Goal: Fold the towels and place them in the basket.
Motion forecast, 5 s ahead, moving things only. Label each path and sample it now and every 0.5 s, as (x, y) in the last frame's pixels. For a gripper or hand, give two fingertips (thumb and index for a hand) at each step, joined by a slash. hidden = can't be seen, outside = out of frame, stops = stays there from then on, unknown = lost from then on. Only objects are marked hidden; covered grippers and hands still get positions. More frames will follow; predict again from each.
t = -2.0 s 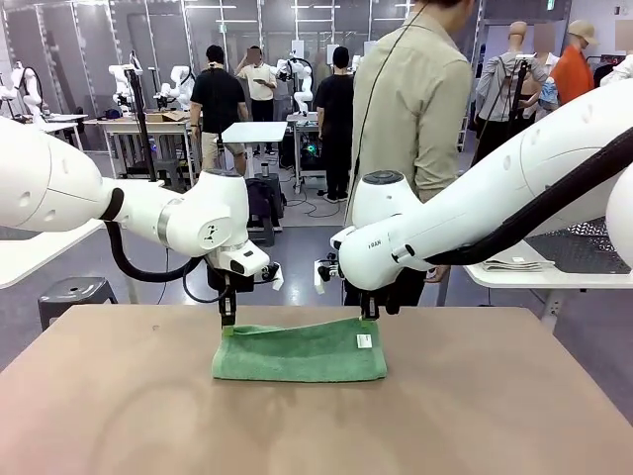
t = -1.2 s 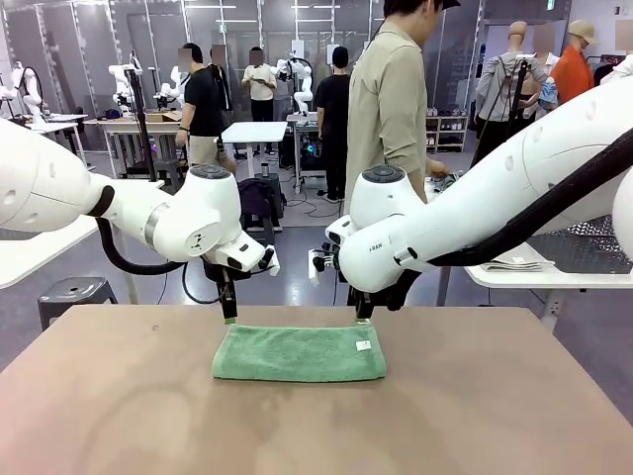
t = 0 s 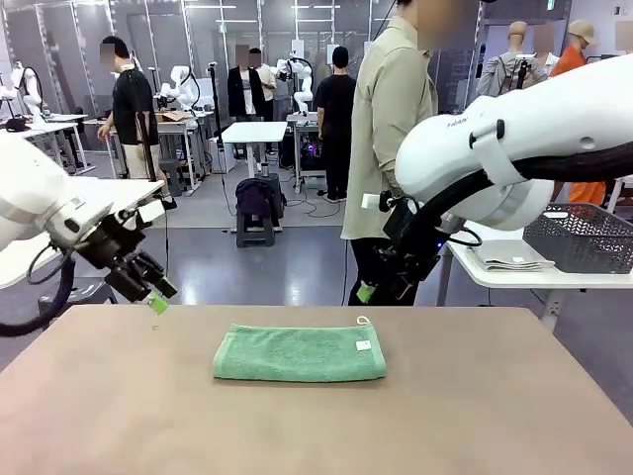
hand on the left: outside outside outside (477, 162)/(480, 171) (473, 171)/(475, 180) (467, 185)/(468, 196) (515, 130)/(521, 137) (498, 153)/(502, 160) (451, 198)/(447, 210) outside outside
hand on the right: outside outside outside outside outside outside (482, 115)/(490, 122) (466, 137)/(473, 142) outside outside outside
robot's left gripper: (163, 311)/(173, 295) (163, 325)/(172, 307) stops
robot's right gripper: (395, 295)/(363, 296) (394, 297)/(363, 299) (396, 312)/(360, 308) (395, 332)/(357, 327) (391, 344)/(355, 338) (385, 346)/(350, 339) (384, 348)/(348, 341) (385, 351)/(349, 345) (382, 354)/(352, 350) (379, 356)/(357, 353) (370, 355)/(366, 354)

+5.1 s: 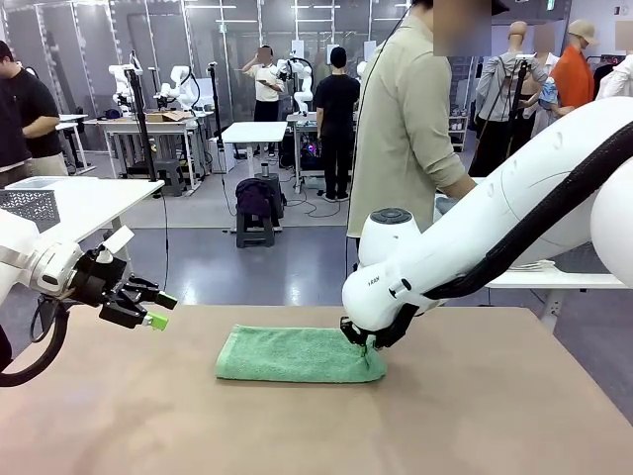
green towel: (302, 354) (312, 354) (322, 353) (314, 353) (295, 355) (284, 356) (279, 357) stops
robot's right gripper: (369, 355)/(367, 354) (371, 354)/(368, 353) (390, 341)/(387, 341) (367, 320)/(365, 320) (315, 320)/(312, 320) (274, 329)/(271, 329) (267, 330)/(262, 329) (275, 330)/(251, 324) (283, 324)/(255, 317) (342, 325)/(301, 318) (357, 333)/(315, 326)

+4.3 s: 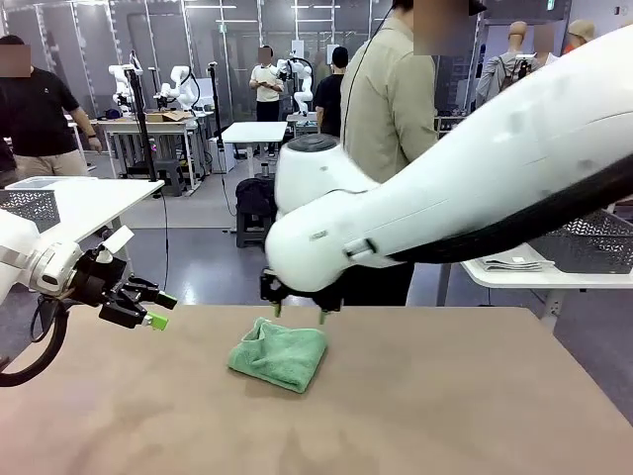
robot's right gripper: (316, 319)/(276, 311) (358, 333)/(316, 327) (356, 332)/(313, 326) (356, 332)/(314, 326) (356, 333)/(314, 326) (337, 347)/(299, 336) (329, 359)/(295, 344) (326, 363)/(293, 346) (322, 363)/(301, 352) (311, 355)/(309, 354) (311, 356)/(309, 355)

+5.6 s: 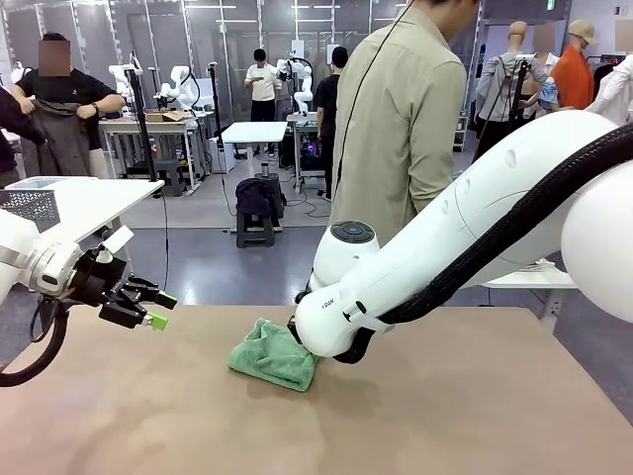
green towel: (276, 356) (315, 348) (380, 331) (428, 323) (467, 326) (481, 326) stops
light blue towel: (450, 183) (450, 183) (450, 183) (452, 178) (458, 163) (452, 156) (411, 186) (371, 216) (348, 230) (339, 236) (336, 251)
hand on the left: outside outside outside (430, 220)/(418, 230) (440, 188)/(430, 198) (429, 183)/(420, 194) (406, 181)/(399, 192) (382, 179)/(377, 190) (358, 184)/(357, 195) (330, 193)/(335, 205) (294, 206)/(296, 217)
hand on the right: outside outside outside (440, 162)/(445, 167) (452, 140)/(456, 146) (445, 123)/(449, 131) (409, 140)/(415, 149) (374, 157)/(382, 168) (365, 172)/(370, 182) (371, 188)/(371, 196) (366, 208)/(365, 216)
robot's right gripper: (311, 356)/(309, 355) (338, 345)/(336, 344) (410, 316)/(408, 316) (450, 309)/(448, 309) (492, 315)/(490, 315) (512, 313)/(505, 314) (524, 309)/(498, 311) (539, 275)/(507, 278) (581, 242)/(539, 245) (589, 242)/(545, 246) (588, 243)/(544, 248)

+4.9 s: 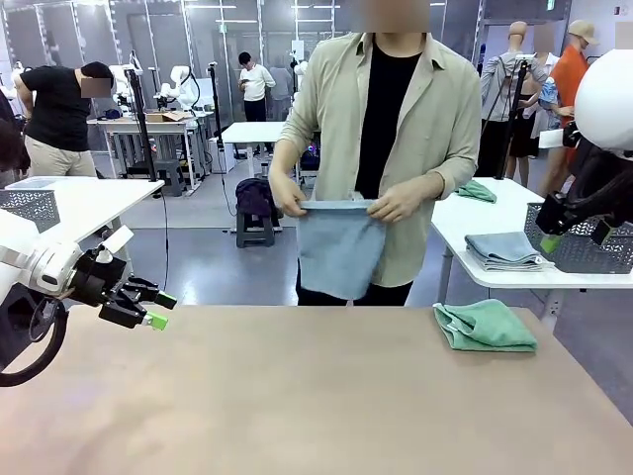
light blue towel: (340, 247) (318, 266) (301, 258) (282, 318) (293, 409) (290, 403) stops
hand on the left: (303, 201)/(305, 213) (257, 225)/(259, 235) (224, 183)/(221, 199) (220, 206)/(212, 226) (241, 323)/(235, 344) (236, 324)/(232, 342) (235, 310)/(231, 326) (299, 273)/(298, 286) (357, 263)/(355, 277) (395, 271)/(390, 285) (414, 280)/(408, 293)
hand on the right: (370, 206)/(369, 213) (351, 218)/(351, 227) (367, 172)/(365, 183) (375, 207)/(373, 223) (368, 330)/(367, 350) (363, 327)/(363, 345) (372, 303)/(380, 321) (392, 258)/(403, 269) (422, 241)/(428, 252) outside outside
robot's left gripper: (164, 327)/(174, 307) (164, 327)/(174, 307) (164, 327)/(174, 307) (164, 327)/(174, 307) (164, 327)/(174, 307) (164, 327)/(174, 307) (164, 327)/(174, 307) (164, 326)/(174, 306) (175, 298)/(184, 277) (170, 303)/(181, 278) (197, 327)/(212, 298)
robot's right gripper: (588, 244)/(544, 248) (588, 242)/(544, 247) (588, 242)/(544, 247) (588, 242)/(544, 247) (588, 242)/(544, 247) (588, 242)/(544, 247) (588, 242)/(544, 247) (582, 236)/(541, 243) (525, 193)/(500, 216) (441, 245)/(443, 278) (409, 306)/(423, 342)

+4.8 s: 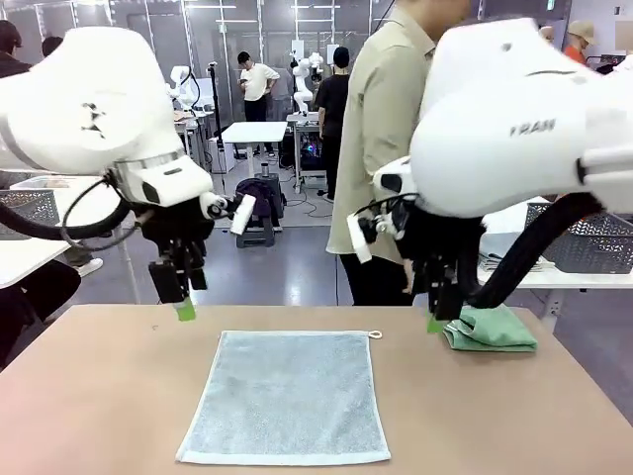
hand on the left: (414, 280)/(408, 293) outside outside outside outside outside outside (475, 201)/(482, 210) (467, 210)/(475, 219) (459, 219)/(468, 227) (475, 214)/(482, 221)
robot's left gripper: (185, 314)/(199, 287) (207, 338)/(221, 308) (199, 341)/(213, 310) (198, 343)/(212, 312) (198, 343)/(212, 312) (180, 387)/(196, 352) (176, 439)/(194, 397) (185, 466)/(200, 423) outside/(206, 428) outside/(203, 427) (185, 473)/(201, 423)
robot's right gripper: (421, 290)/(433, 325) (397, 313)/(411, 349) (392, 309)/(400, 343) (390, 308)/(398, 342) (389, 308)/(398, 342) (384, 345)/(395, 381) (378, 379)/(384, 419) (371, 406)/(374, 446) (371, 416)/(373, 457) (373, 421)/(376, 464) (378, 432)/outside

